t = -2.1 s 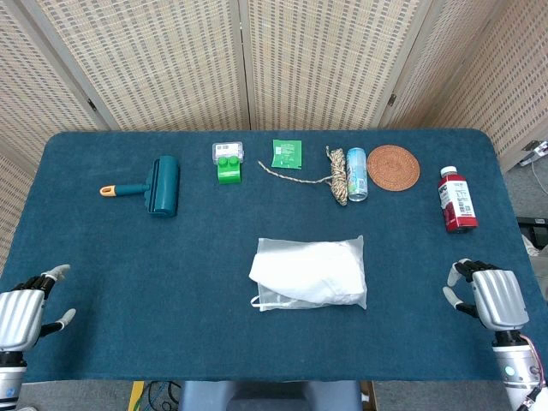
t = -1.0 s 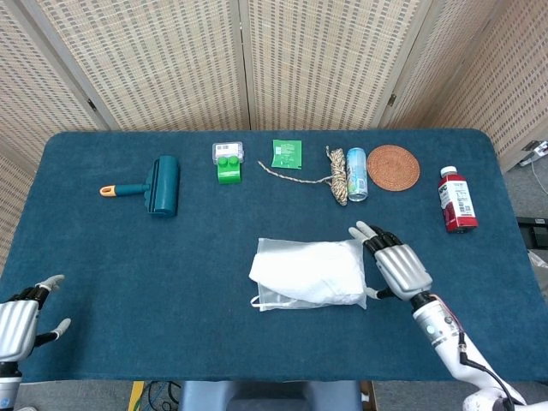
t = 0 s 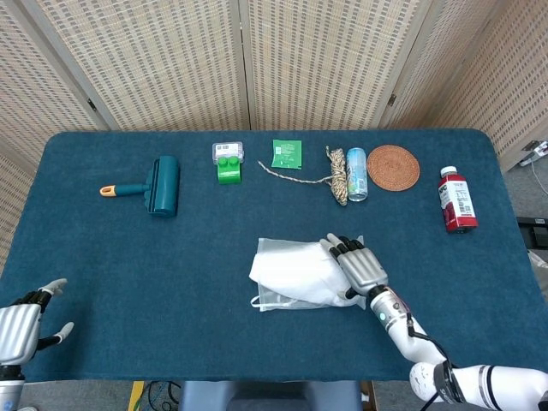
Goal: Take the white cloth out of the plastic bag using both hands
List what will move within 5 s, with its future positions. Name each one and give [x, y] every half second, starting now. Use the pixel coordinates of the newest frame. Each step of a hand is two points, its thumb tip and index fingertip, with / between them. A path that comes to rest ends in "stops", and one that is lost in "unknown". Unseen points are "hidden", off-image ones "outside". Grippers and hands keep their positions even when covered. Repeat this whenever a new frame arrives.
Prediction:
white cloth with straps: [307, 273] [302, 275] [298, 275] [295, 268] [291, 254] [286, 245] [279, 247] [272, 250] [264, 251] [264, 252] [259, 251]
translucent plastic bag: [311, 273] [308, 274] [303, 273] [301, 264] [298, 250] [294, 240] [286, 241] [279, 244] [271, 245] stops
left robot hand: [72, 325]/[66, 281] [74, 326]/[68, 282] [74, 326]/[69, 283] [76, 324]/[71, 282] [84, 313]/[79, 271] [100, 293]/[94, 252] [126, 269]/[121, 230] [148, 261]/[145, 226] [159, 258]/[158, 224] [179, 259]/[181, 227] [190, 267]/[195, 231]
right robot hand: [339, 294]/[321, 241] [333, 292]/[315, 247] [329, 288]/[311, 253] [327, 279]/[312, 250] [329, 268]/[311, 239] [330, 260]/[310, 232] [325, 261]/[306, 233] [321, 263]/[300, 235] [313, 262]/[293, 235] [313, 262]/[293, 235] [309, 261]/[289, 234]

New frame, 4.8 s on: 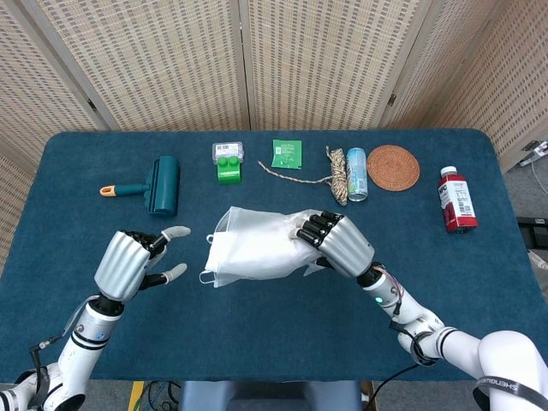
white cloth with straps: [261, 251] [257, 250] [253, 251] [252, 251] [252, 252] [253, 251] [253, 250] [254, 247] [255, 246] [251, 254] [223, 277]
translucent plastic bag: [269, 244] [265, 244] [259, 245] [257, 246] [255, 247] [255, 246] [255, 245] [257, 243] [263, 242] [265, 250] [241, 273]
left robot hand: [185, 266]/[189, 231] [198, 267]/[204, 231] [202, 274]/[214, 231] [206, 277]/[215, 234] [209, 276]/[217, 239] [211, 272]/[218, 242] [213, 270]/[218, 245] [216, 272]/[220, 249] [214, 273]/[219, 253] [204, 272]/[209, 253] [195, 273]/[202, 253]
right robot hand: [311, 261]/[290, 234] [307, 260]/[287, 234] [302, 260]/[282, 235] [300, 260]/[279, 235] [299, 260]/[278, 235] [299, 260]/[277, 235] [298, 260]/[277, 234] [299, 258]/[271, 217] [306, 254]/[274, 203] [314, 252]/[284, 202] [318, 252]/[290, 204]

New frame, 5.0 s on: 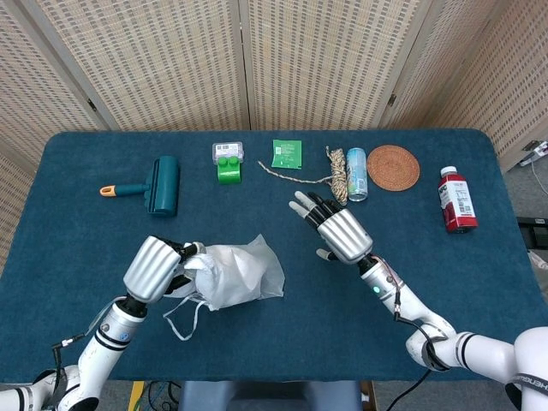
white cloth with straps: [223, 277] [223, 277] [223, 277] [223, 277] [222, 277] [221, 277] [219, 275] [221, 271] [220, 265] [208, 267] [202, 271]
translucent plastic bag: [241, 273] [241, 273] [241, 273] [241, 273] [240, 273] [238, 274] [236, 274] [244, 268] [268, 260] [301, 251] [319, 244]
left robot hand: [195, 273]/[202, 253] [191, 275]/[198, 254] [188, 277]/[195, 255] [188, 277]/[193, 256] [186, 277]/[191, 256] [184, 279]/[188, 258] [181, 280]/[185, 259] [176, 278]/[180, 259] [166, 275]/[172, 257] [158, 273]/[163, 254] [158, 271]/[165, 247]
right robot hand: [318, 252]/[290, 204] [309, 259]/[288, 217] [291, 264]/[265, 228] [281, 268]/[248, 232] [273, 268]/[247, 234] [270, 271]/[250, 241] [268, 271]/[251, 246] [279, 264]/[262, 241] [307, 254]/[290, 231] [342, 247]/[326, 221] [361, 245]/[345, 212]

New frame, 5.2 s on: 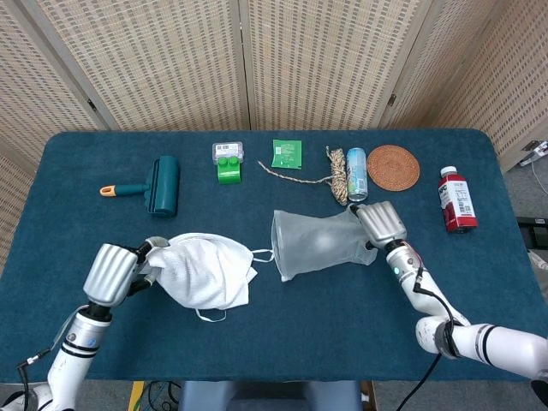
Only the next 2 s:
white cloth with straps: [202, 271] [188, 279] [182, 282] stops
left robot hand: [158, 271]/[167, 244] [146, 273]/[143, 216] [125, 270]/[118, 214] [113, 278]/[110, 226] [88, 293]/[83, 241]
right robot hand: [365, 246]/[348, 209] [367, 247]/[347, 189] [379, 244]/[366, 186] [390, 252]/[382, 201] [409, 265]/[406, 212]

